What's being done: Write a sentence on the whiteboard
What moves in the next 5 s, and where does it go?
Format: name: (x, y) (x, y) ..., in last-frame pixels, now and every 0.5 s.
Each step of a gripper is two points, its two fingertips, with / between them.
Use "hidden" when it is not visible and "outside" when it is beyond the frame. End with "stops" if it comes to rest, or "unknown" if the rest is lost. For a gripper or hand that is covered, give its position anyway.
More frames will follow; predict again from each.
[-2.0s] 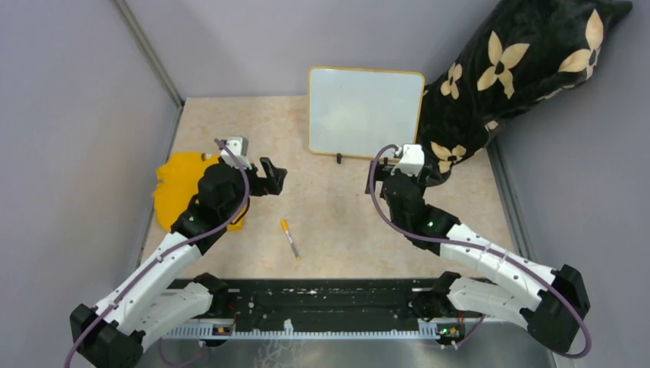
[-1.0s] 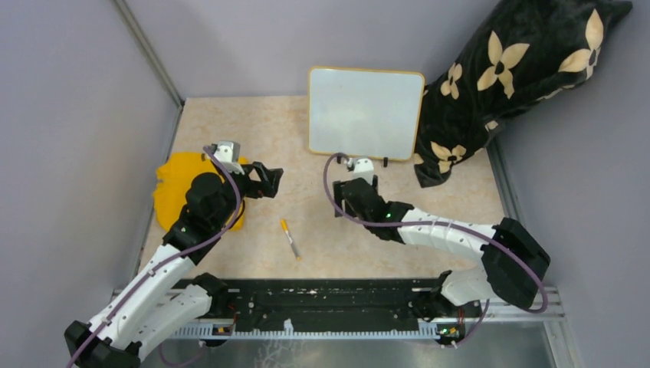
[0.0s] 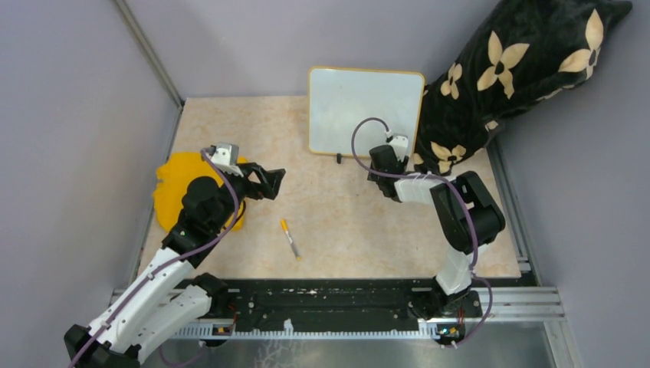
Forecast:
yellow-framed whiteboard: (366, 113) (366, 113) (366, 112) (366, 112) (365, 115) (357, 131) (342, 151) (336, 160) stops
robot's right gripper: (377, 172)/(392, 175) (379, 165)/(392, 168) (382, 163)/(389, 164) (384, 163)/(387, 164) (379, 166)/(382, 166) (375, 184)/(379, 184) (364, 203)/(367, 203) (366, 208)/(369, 208) (366, 209)/(369, 208) (364, 210)/(374, 209) (363, 214)/(381, 212)

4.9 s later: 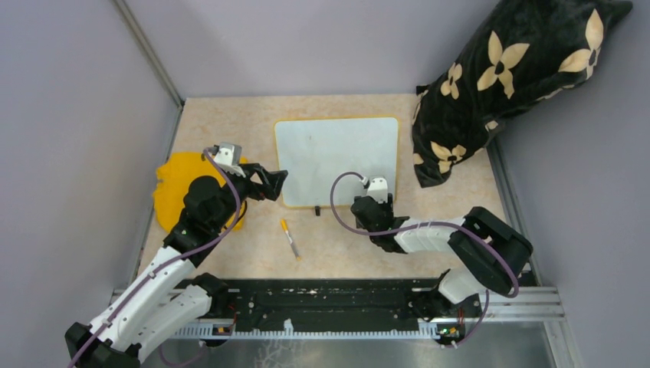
robot's left gripper: (260, 164)/(286, 171) (260, 164)/(286, 171) (256, 163)/(283, 169) (248, 163)/(276, 165) (249, 168)/(277, 168) (242, 164)/(270, 166) (221, 167)/(250, 162) stops
robot's right gripper: (363, 213)/(380, 211) (362, 222)/(384, 218) (347, 206)/(370, 198) (330, 202)/(355, 193) (323, 220)/(348, 209) (299, 242)/(315, 231) (287, 248)/(297, 241) (290, 252)/(298, 246) (306, 251)/(309, 249) (321, 255)/(330, 247) (298, 241)/(307, 233)

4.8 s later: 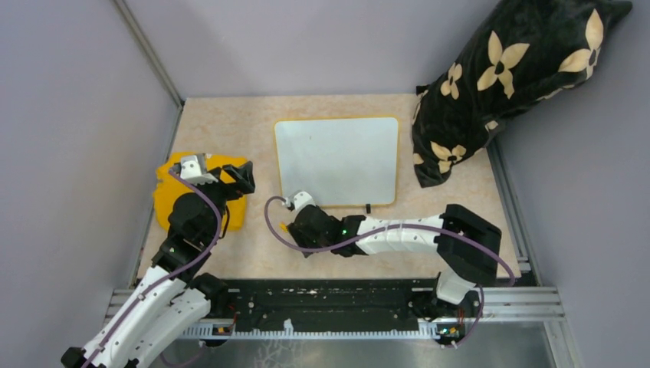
white marker pen: (297, 238) hidden hidden hidden hidden (332, 248) (335, 251) (333, 243) (328, 222) (326, 214) (323, 213)
yellow marker cap: (283, 226) (284, 226) (293, 228) (306, 231) hidden hidden hidden (322, 227) (320, 203) (319, 194) (316, 192)
robot's left gripper: (221, 167)/(250, 162) (220, 167)/(249, 162) (220, 167)/(249, 162) (221, 167)/(250, 162) (224, 167)/(253, 163) (224, 167)/(254, 163) (225, 167)/(254, 163) (232, 166)/(260, 164) (281, 170)/(298, 185) (306, 186)/(313, 196) (316, 190)/(320, 196)
robot's right gripper: (300, 244)/(313, 233) (297, 245)/(306, 236) (303, 240)/(304, 239) (335, 249)/(335, 249) (331, 252)/(339, 247) (329, 247)/(335, 243) (328, 244)/(329, 243) (334, 241)/(334, 241) (328, 218)/(328, 218) (325, 207)/(325, 206) (320, 207)/(321, 207)

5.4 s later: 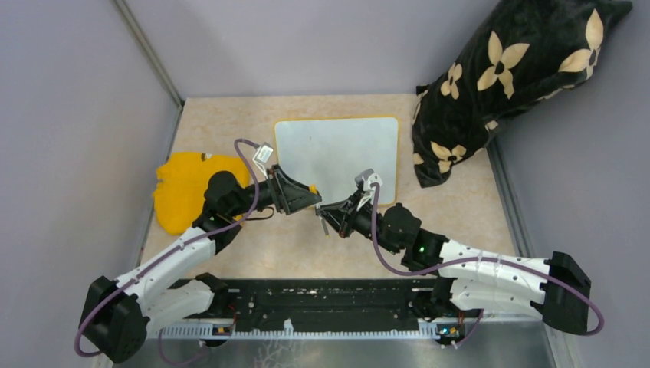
white marker pen: (320, 211) (319, 211) (317, 212) (315, 215) (314, 219) (318, 222) (332, 221) (348, 216) (351, 216) stops
yellow marker cap: (314, 191) (312, 190) (310, 190) (307, 190) (305, 190) (293, 175) (277, 167) (256, 175) hidden hidden hidden
robot's left gripper: (319, 192)/(321, 198) (321, 195)/(321, 195) (318, 195)/(318, 195) (316, 196)/(316, 196) (313, 194)/(313, 194) (307, 183)/(307, 183) (290, 166)/(290, 166) (265, 203)/(265, 203) (265, 225)/(265, 225) (267, 230)/(268, 230) (270, 229)/(273, 228)
robot's right gripper: (319, 207)/(319, 206) (318, 207)/(318, 207) (308, 220)/(319, 210) (307, 213)/(314, 207) (306, 210)/(306, 210) (309, 215)/(309, 215) (321, 217)/(322, 217) (346, 210)/(347, 210) stops

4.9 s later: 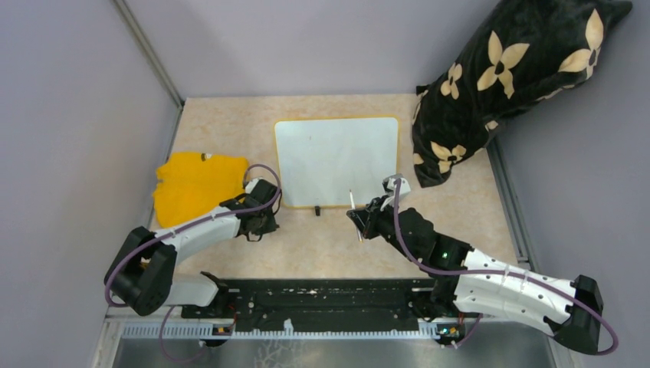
white marker pen: (355, 215) (355, 215) (356, 214) (356, 214) (347, 212) (332, 217) (326, 219) (326, 219) (326, 216) (317, 195) (304, 170)
robot's left gripper: (269, 229)/(272, 228) (270, 229)/(274, 227) (267, 230)/(274, 228) (265, 209)/(286, 204) (288, 187)/(301, 201) (317, 195)/(320, 211) (322, 198)/(321, 209) (324, 201)/(322, 208) (324, 204)/(324, 204) (309, 177)/(309, 177) (281, 152)/(281, 152)
robot's right gripper: (351, 210)/(351, 210) (351, 210)/(351, 210) (351, 210)/(351, 210) (351, 210)/(352, 210) (340, 208)/(341, 208) (323, 213)/(324, 212) (317, 216)/(318, 215) (317, 215)/(318, 214) (318, 214)/(318, 214) (324, 212)/(332, 199) (322, 175)/(330, 164)

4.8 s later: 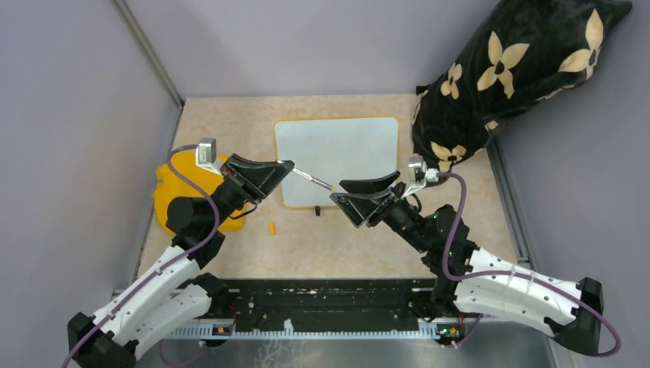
white marker pen: (308, 177) (299, 162) (288, 155) stops
robot's left gripper: (291, 162)/(291, 162) (280, 144)/(280, 144) (270, 143)/(270, 143) (272, 139)/(272, 139) (270, 139)/(270, 139) (272, 138)/(272, 138) (272, 138)/(272, 138) (273, 138)/(273, 138) stops
robot's right gripper: (332, 191)/(340, 180) (320, 168)/(325, 156) (325, 171)/(329, 158) (307, 168)/(309, 160) (303, 162)/(304, 156) (304, 154)/(305, 151) (299, 150)/(301, 149) stops

